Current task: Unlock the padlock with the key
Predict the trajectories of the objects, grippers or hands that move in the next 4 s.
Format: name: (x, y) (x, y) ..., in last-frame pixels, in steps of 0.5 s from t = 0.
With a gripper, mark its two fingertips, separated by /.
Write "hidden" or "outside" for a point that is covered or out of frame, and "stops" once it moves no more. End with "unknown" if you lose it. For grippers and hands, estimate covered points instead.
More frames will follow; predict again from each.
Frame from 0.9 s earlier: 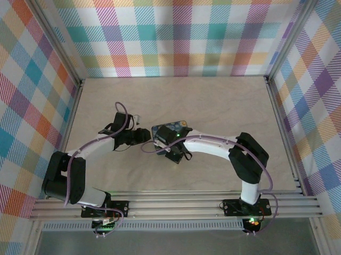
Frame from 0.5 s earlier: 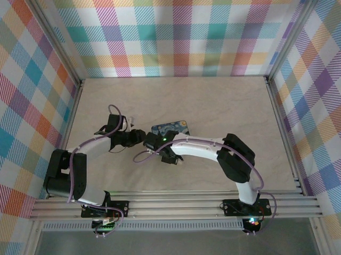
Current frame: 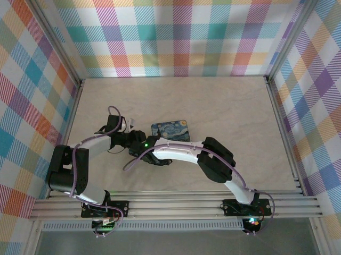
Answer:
small blue padlock: hidden hidden (207, 132) (221, 140) stops
small metal key: hidden hidden (208, 135) (222, 145) stops
robot's left gripper: (142, 141)/(146, 139) (134, 138)/(140, 135) (121, 141)/(137, 136) (122, 145)/(138, 140) (116, 133)/(134, 129) (100, 121)/(121, 119) (104, 133)/(123, 131) (109, 129)/(127, 128) (109, 127)/(126, 125)
robot's right gripper: (168, 152)/(168, 151) (154, 152)/(154, 151) (196, 126)/(197, 126) (224, 141)/(225, 141) (217, 127)/(232, 127) (228, 127)/(248, 129) (229, 128)/(248, 129) (227, 124)/(246, 125) (229, 121)/(247, 123)

